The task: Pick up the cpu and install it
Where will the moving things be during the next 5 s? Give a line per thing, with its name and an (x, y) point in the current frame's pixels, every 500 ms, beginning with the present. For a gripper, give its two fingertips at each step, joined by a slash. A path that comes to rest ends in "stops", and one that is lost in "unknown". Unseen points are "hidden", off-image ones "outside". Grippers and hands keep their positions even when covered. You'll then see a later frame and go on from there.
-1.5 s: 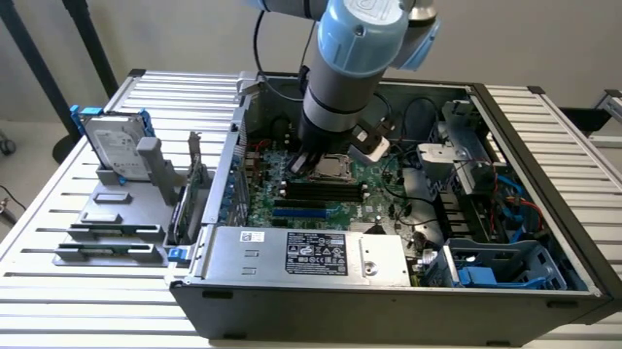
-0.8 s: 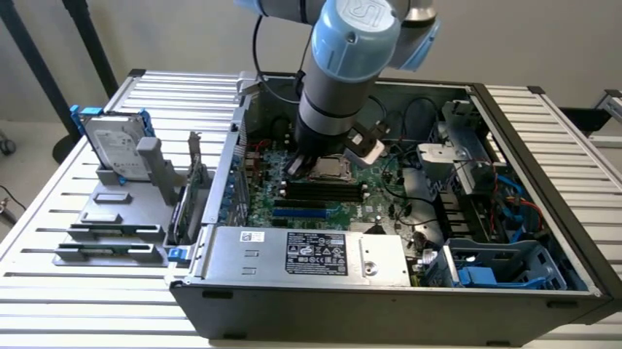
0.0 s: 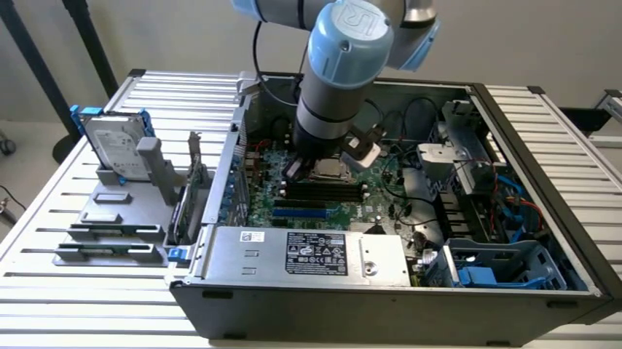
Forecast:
gripper: (305, 174)/(305, 174) (304, 175)/(304, 175) (304, 177)/(304, 176) (303, 177)/(304, 177) (303, 177)/(304, 177) (303, 178)/(303, 177) (303, 177)/(303, 177) (303, 175)/(303, 175) (303, 170)/(303, 170) (302, 165)/(303, 165) (302, 162)/(302, 162)

